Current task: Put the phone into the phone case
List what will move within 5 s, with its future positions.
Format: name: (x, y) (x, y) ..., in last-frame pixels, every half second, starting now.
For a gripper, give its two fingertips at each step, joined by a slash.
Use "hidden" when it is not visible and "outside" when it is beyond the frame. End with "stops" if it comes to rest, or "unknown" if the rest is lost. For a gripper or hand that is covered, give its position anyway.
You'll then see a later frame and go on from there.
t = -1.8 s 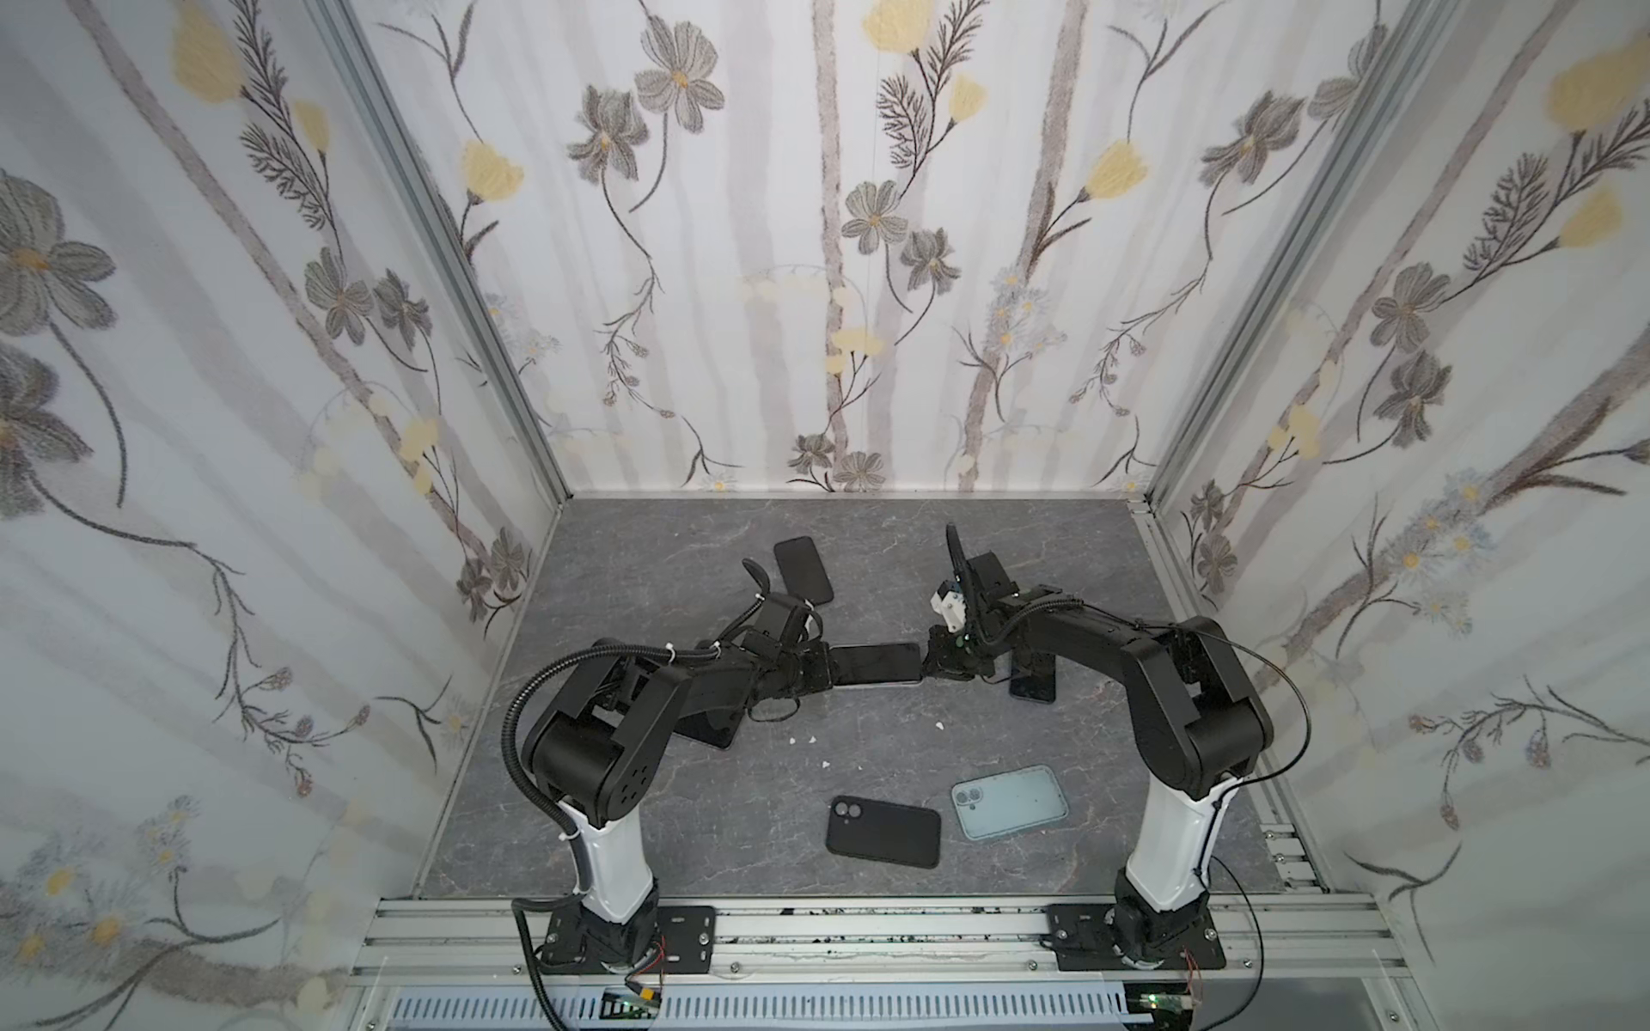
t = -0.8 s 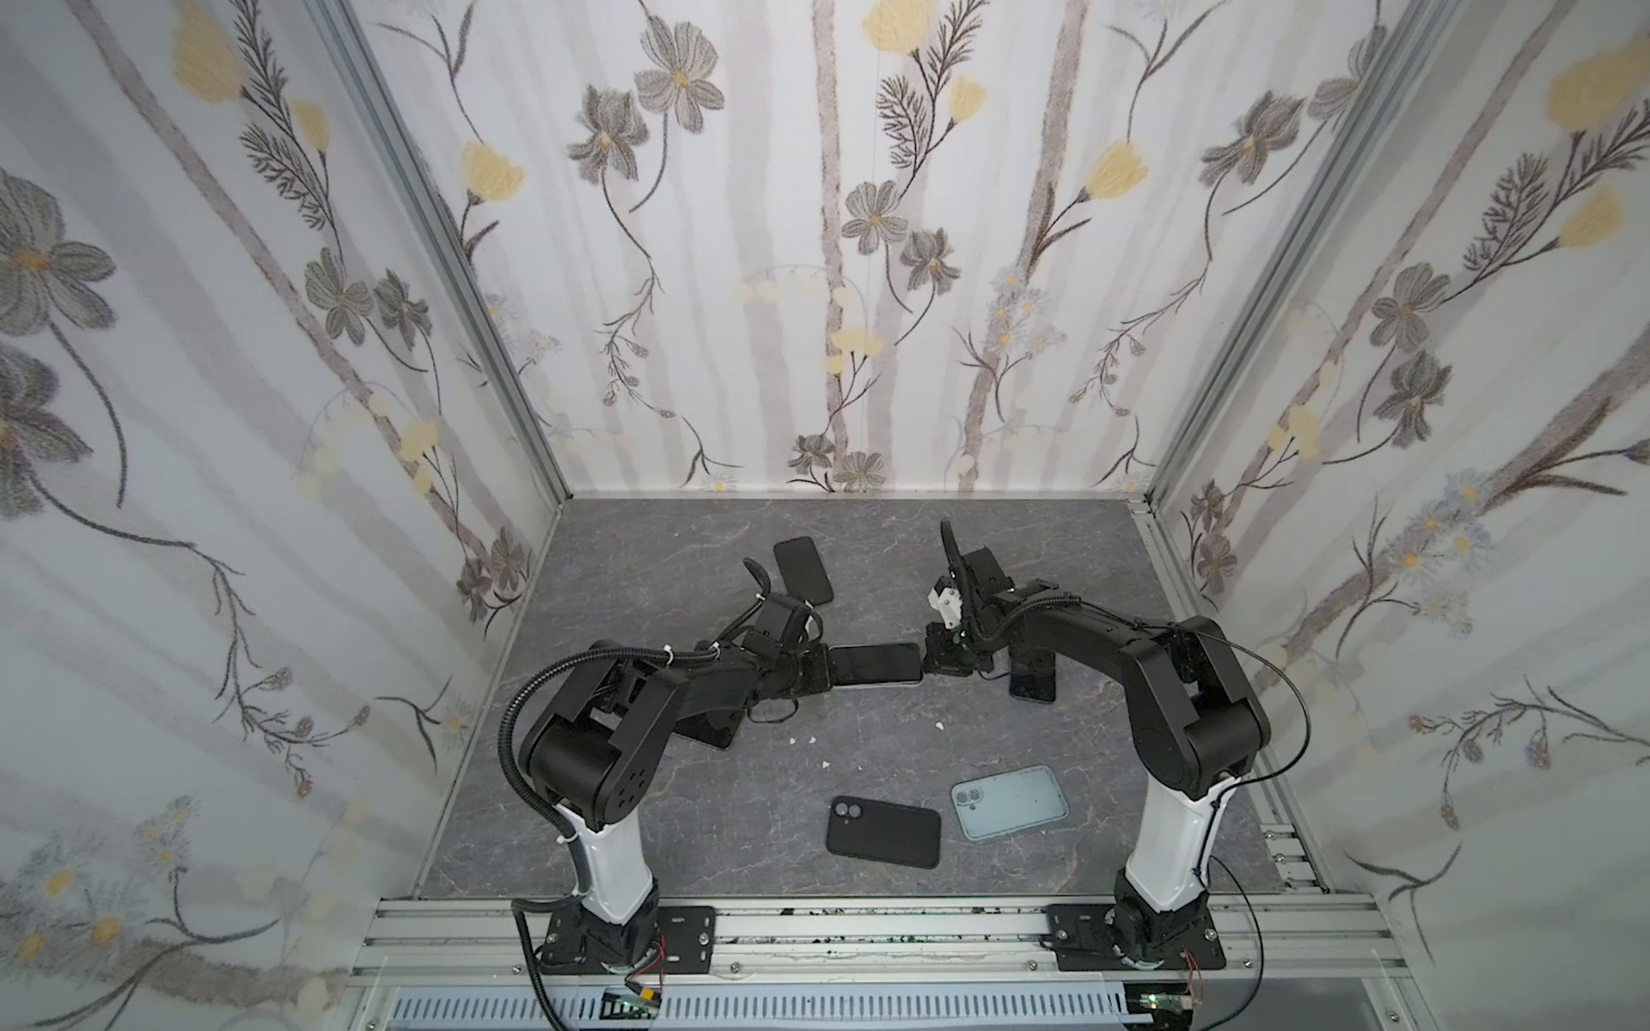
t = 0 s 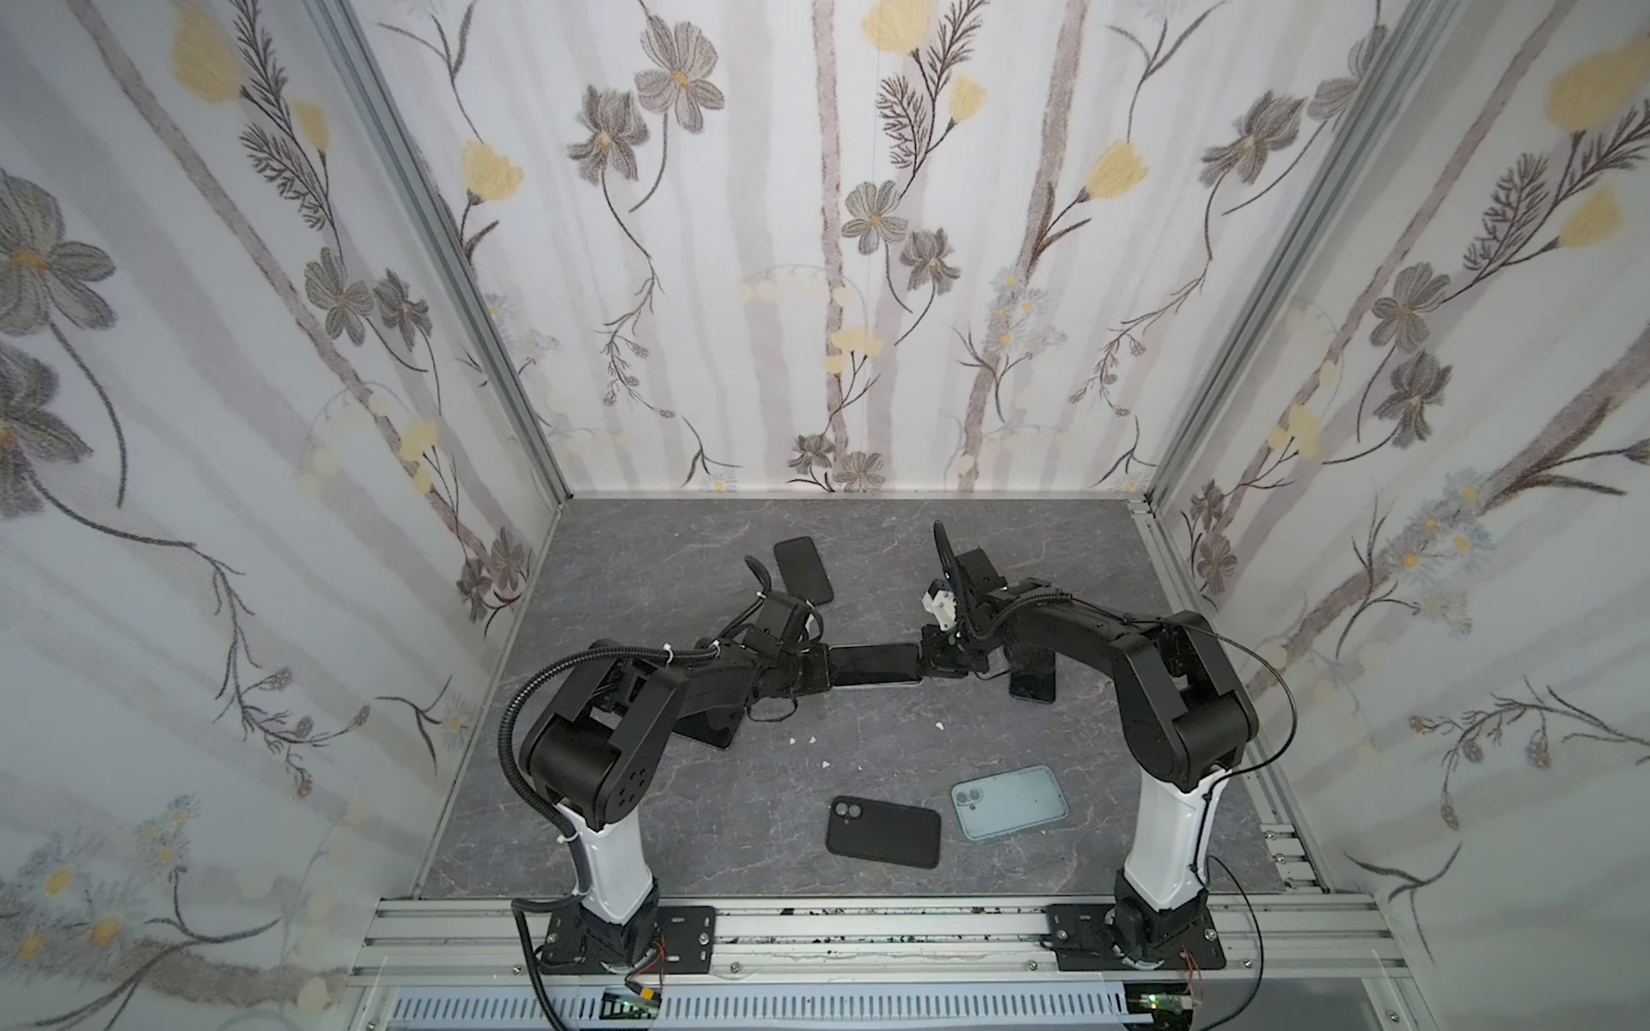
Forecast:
robot's left gripper: (821, 676)/(835, 673) (822, 676)/(835, 673) (821, 674)/(834, 671) (821, 623)/(836, 620) (818, 628)/(834, 626) (820, 644)/(835, 642) stops
robot's right gripper: (921, 678)/(924, 678) (921, 681)/(924, 681) (919, 676)/(924, 676) (916, 619)/(928, 618) (910, 600)/(920, 600) (909, 615)/(918, 614) (911, 632)/(918, 631) (912, 640)/(919, 639) stops

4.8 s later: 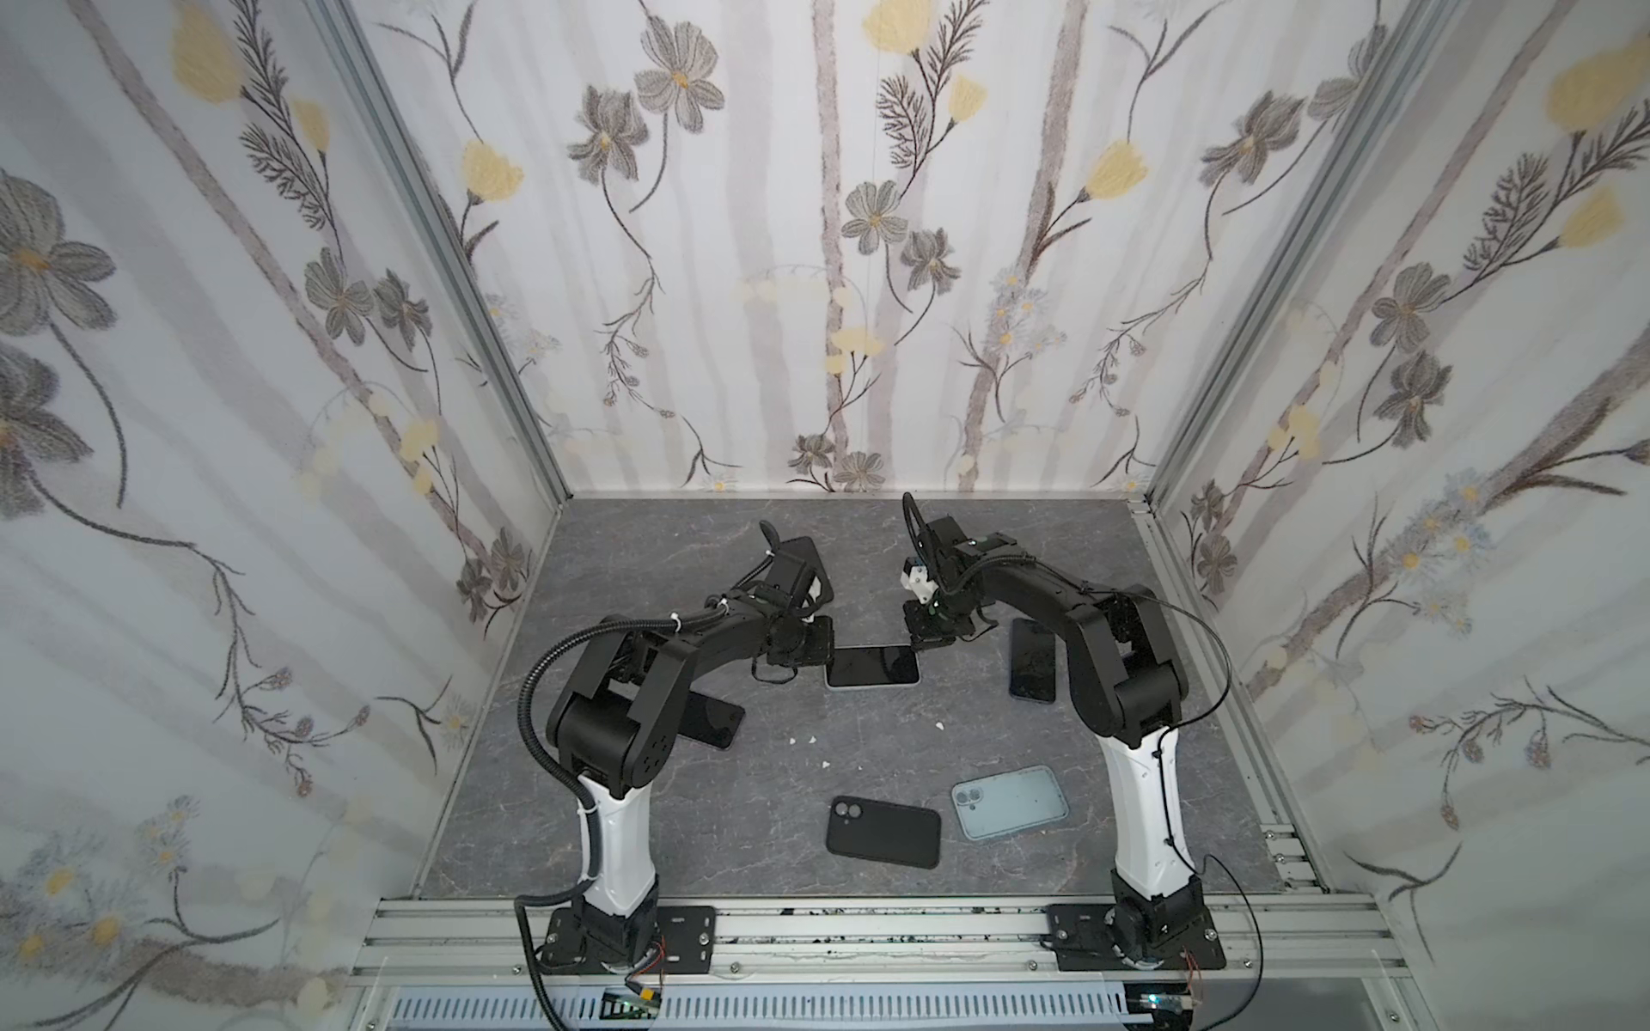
robot's left gripper: (820, 653)/(834, 652) (821, 653)/(834, 652) (820, 606)/(835, 605) (791, 611)/(813, 612) (790, 628)/(825, 645) (778, 656)/(823, 711) (784, 676)/(822, 739) (770, 671)/(812, 728) stops
robot's right gripper: (915, 650)/(917, 649) (915, 647)/(917, 647) (912, 596)/(917, 595) (880, 576)/(886, 572) (891, 588)/(912, 569) (877, 688)/(890, 623) (888, 721)/(889, 652) (879, 707)/(877, 647) (876, 697)/(874, 641) (873, 694)/(870, 644) (880, 670)/(885, 634)

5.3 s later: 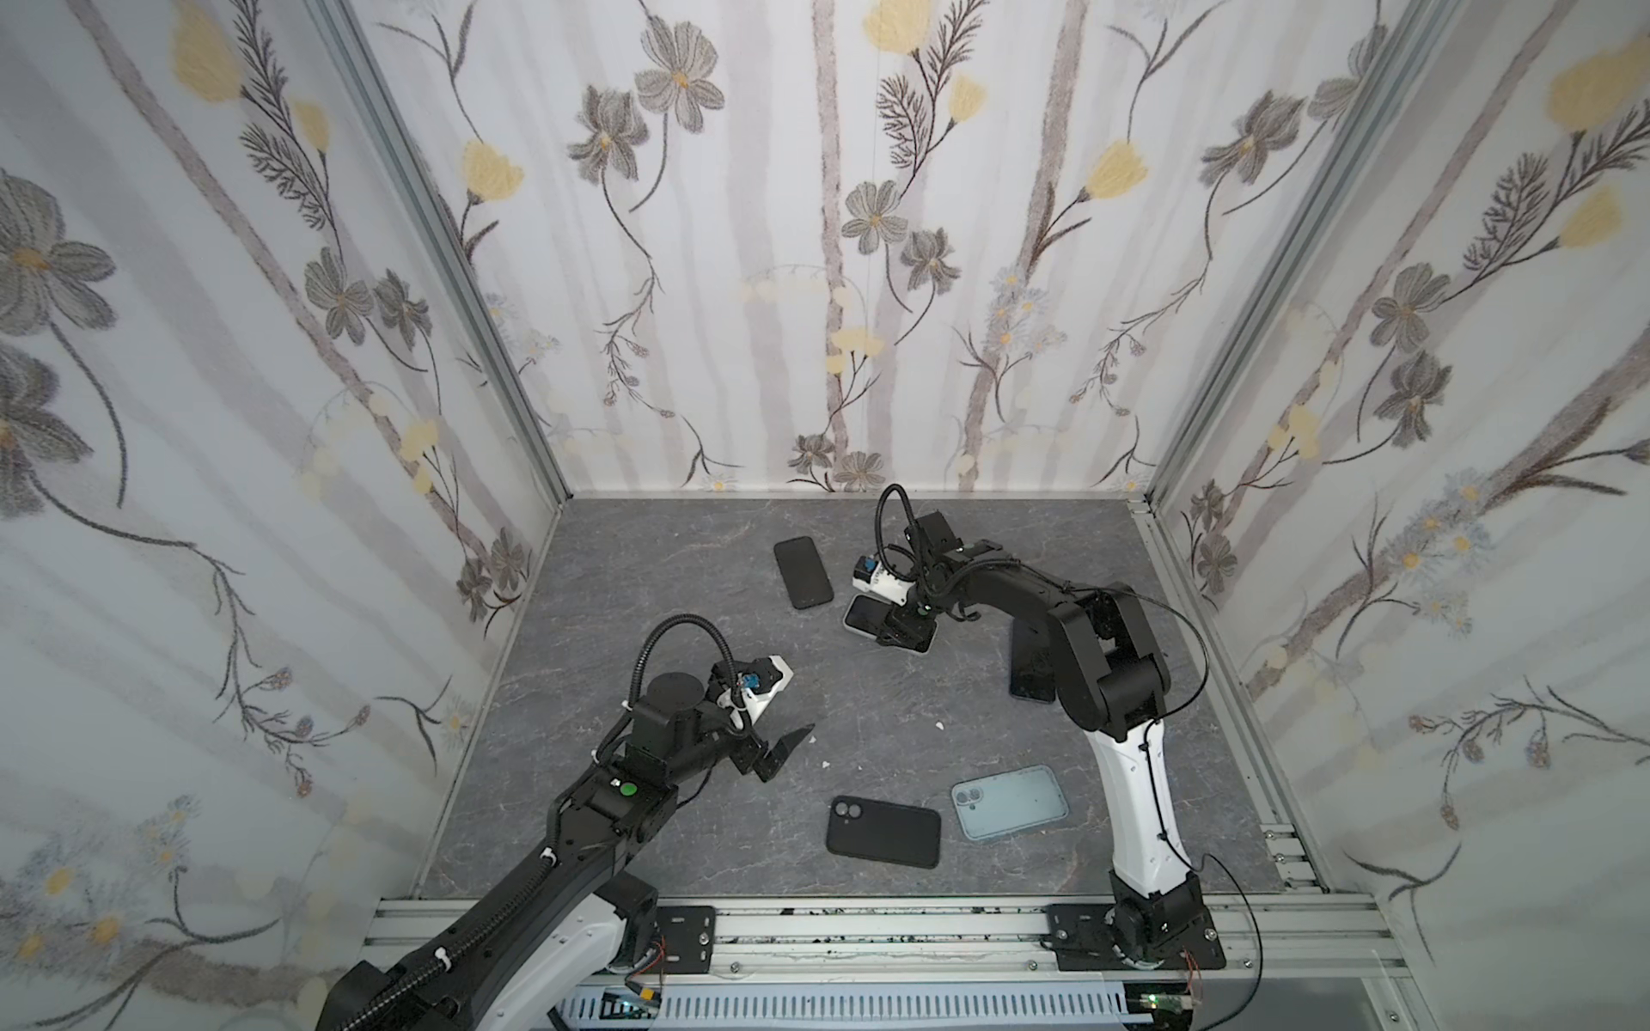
black phone in pale case: (890, 624) (891, 582) (884, 559) (871, 554) stops
light blue phone case: (1008, 802) (1008, 802) (1008, 802) (1008, 802) (1008, 802) (1008, 802) (1008, 802) (1010, 802) (1002, 795) (979, 771) (925, 730)
robot's left gripper: (766, 670)/(810, 725) (762, 657)/(808, 709) (757, 646)/(807, 691) (752, 642)/(804, 686) (771, 608)/(825, 647) (913, 678)/(942, 730) (990, 739)/(1002, 769) (994, 760)/(1003, 786) (983, 760)/(987, 774) (963, 746)/(964, 750) (908, 712)/(908, 714)
robot's right gripper: (885, 640)/(901, 610) (879, 575)/(911, 563) (861, 554)/(895, 551) (849, 555)/(891, 551) (868, 516)/(916, 513) (1000, 592)/(1054, 593) (1044, 624)/(1101, 618) (1073, 627)/(1127, 621) (1103, 621)/(1161, 618) (1095, 624)/(1152, 621) (1083, 622)/(1138, 619)

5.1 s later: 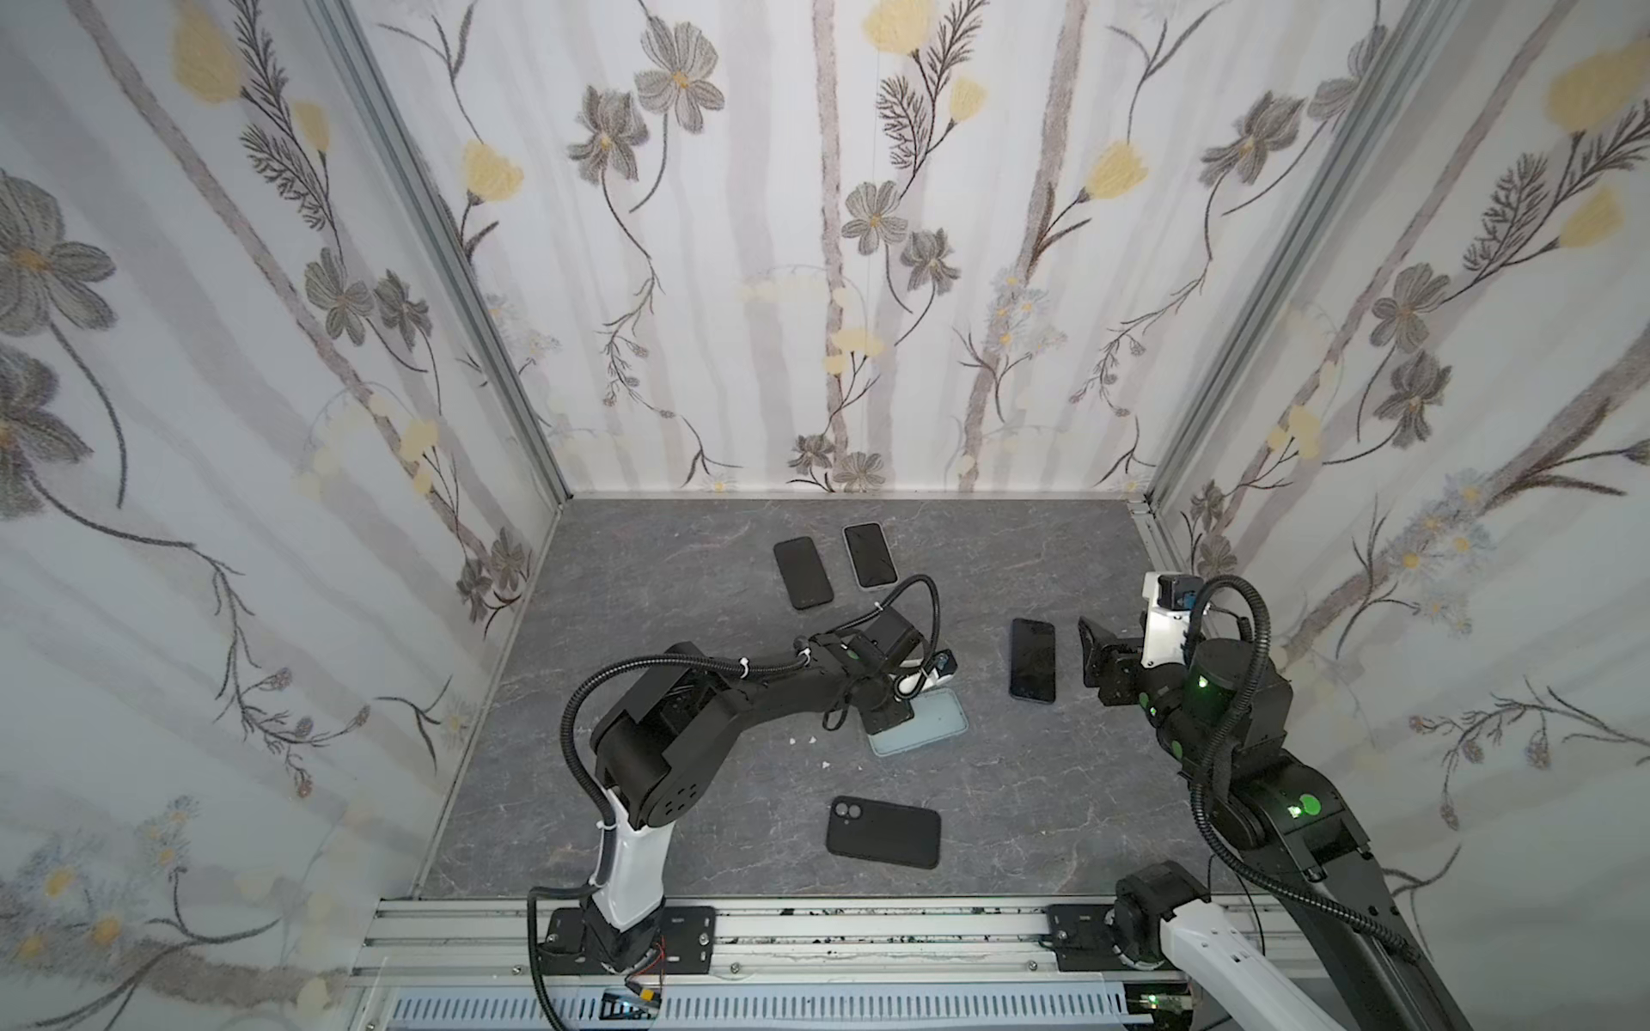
light blue phone case: (913, 722) (894, 692) (887, 676) stops
black phone with blue edge: (1031, 660) (1031, 660) (1031, 660) (1031, 660) (1031, 660) (1031, 660) (1031, 660) (1033, 674) (1032, 672) (1004, 646) (963, 621)
robot's left gripper: (896, 703)/(896, 705) (867, 675)/(868, 677) (872, 646)/(873, 651) (880, 579)/(895, 616) (848, 561)/(895, 619) (848, 574)/(896, 634) (849, 575)/(897, 634) (839, 566)/(892, 619) (830, 562)/(887, 610) (830, 548)/(890, 585) (849, 561)/(885, 574)
robot's right gripper: (1080, 620)/(1136, 617) (1068, 615)/(1121, 611) (1060, 610)/(1116, 607) (1049, 596)/(1119, 607) (1017, 650)/(1074, 662) (1008, 677)/(1061, 688) (1012, 664)/(1052, 672) (1012, 678)/(1051, 684) (1010, 677)/(1050, 680) (983, 655)/(1024, 649) (941, 634)/(980, 615)

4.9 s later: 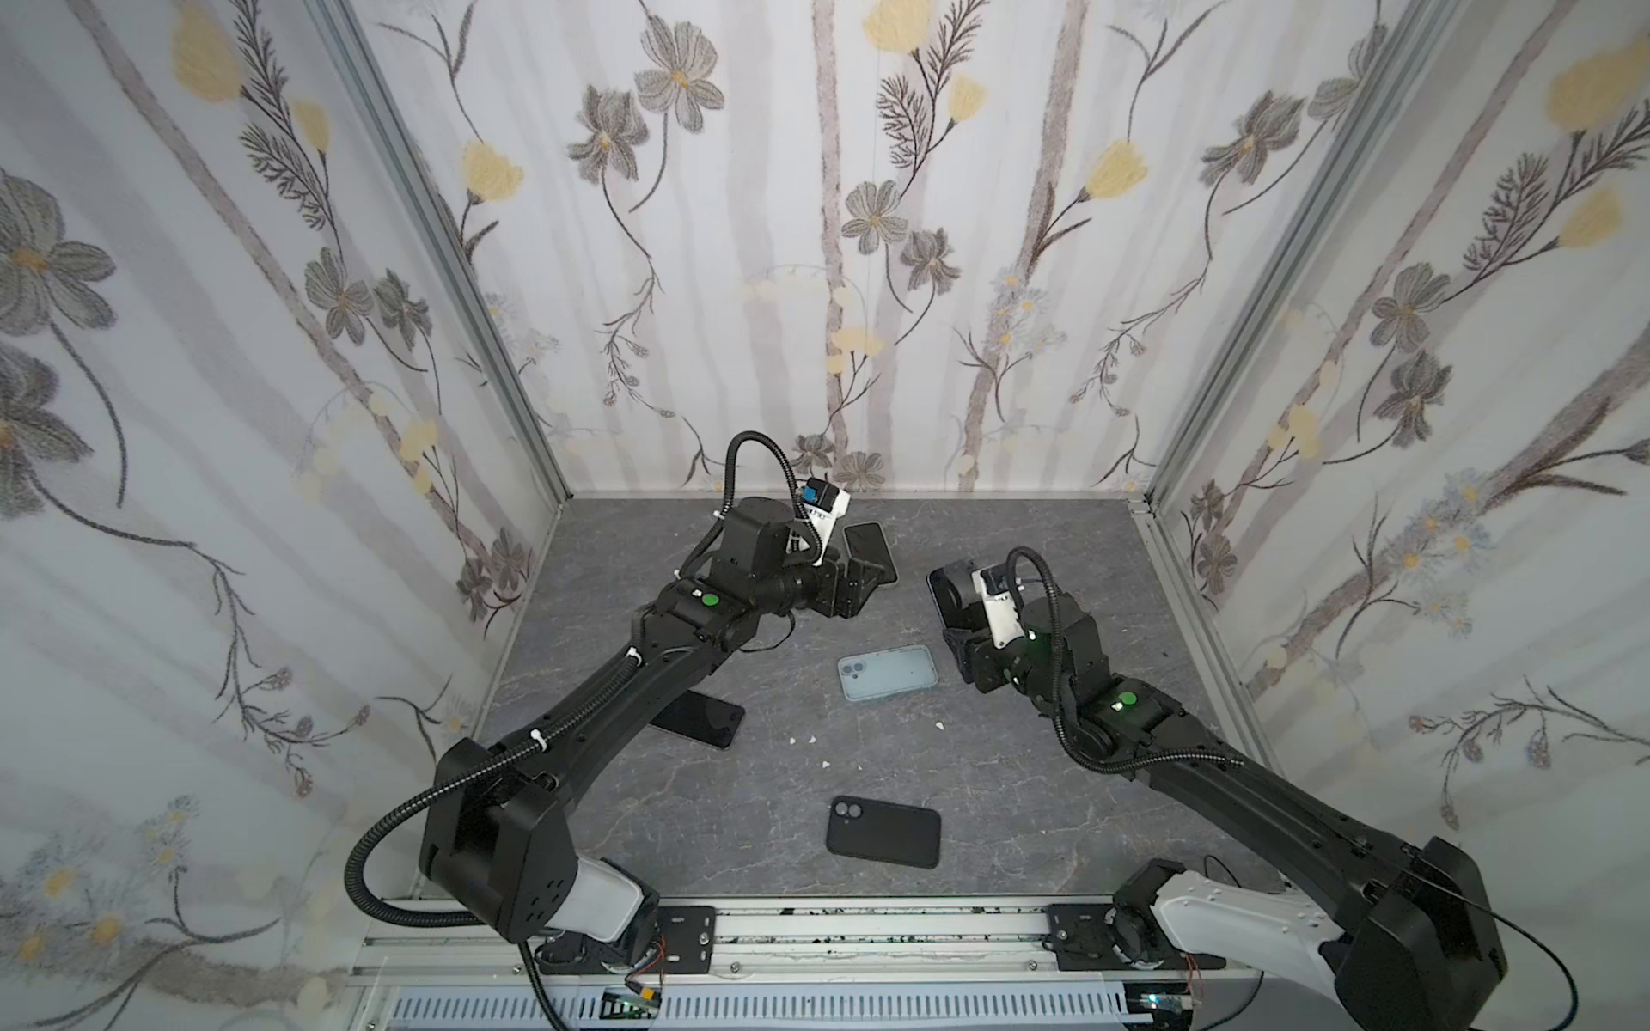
black phone with blue edge: (967, 621) (950, 622) (933, 623) (912, 607) (885, 564) (871, 550) (866, 554) (880, 542) (954, 467) (944, 551) (917, 626)
robot's left gripper: (840, 556)/(883, 574) (879, 576)/(899, 581) (894, 585)/(895, 585) (866, 572)/(868, 573) (826, 549)/(827, 550) (794, 547)/(794, 549) (788, 552)/(788, 555) (785, 516)/(794, 542) (725, 499)/(792, 511) (776, 611)/(830, 614) (817, 654)/(845, 647)
robot's right gripper: (948, 632)/(988, 616) (920, 637)/(958, 612) (911, 642)/(949, 614) (915, 612)/(977, 575) (949, 577)/(989, 562) (919, 574)/(930, 552) (914, 568)/(914, 560) (922, 562)/(922, 560) (998, 478)/(1000, 477) (975, 531)/(977, 532) (933, 622)/(935, 622)

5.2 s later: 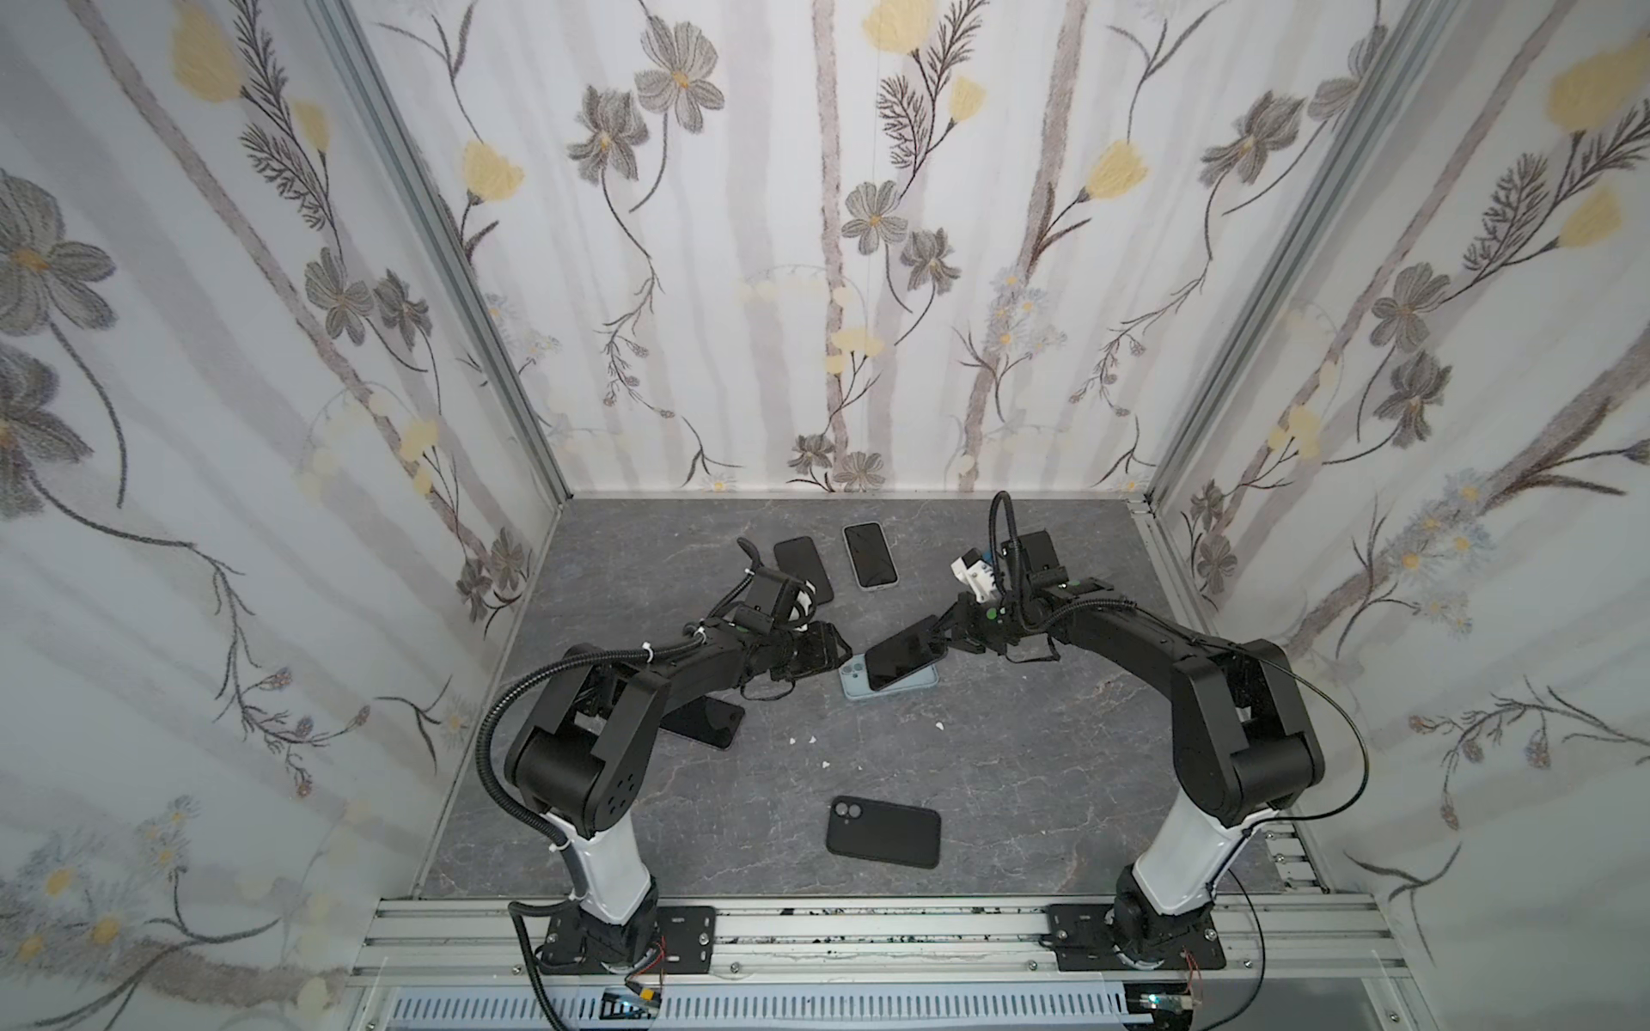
robot's left gripper: (825, 661)/(851, 653) (834, 669)/(860, 661) (837, 674)/(863, 665) (839, 675)/(864, 666) (835, 675)/(861, 667) (825, 680)/(851, 675) (823, 679)/(843, 676) (820, 685)/(837, 682) (833, 692)/(843, 690) (836, 692)/(842, 691) (825, 677)/(838, 674)
robot's right gripper: (926, 636)/(928, 636) (919, 643)/(921, 644) (913, 650)/(914, 651) (909, 658)/(910, 659) (911, 663)/(912, 664) (913, 668)/(920, 672) (909, 655)/(928, 664) (922, 653)/(943, 661) (924, 677)/(933, 680) (922, 680)/(928, 681) (927, 666)/(937, 668)

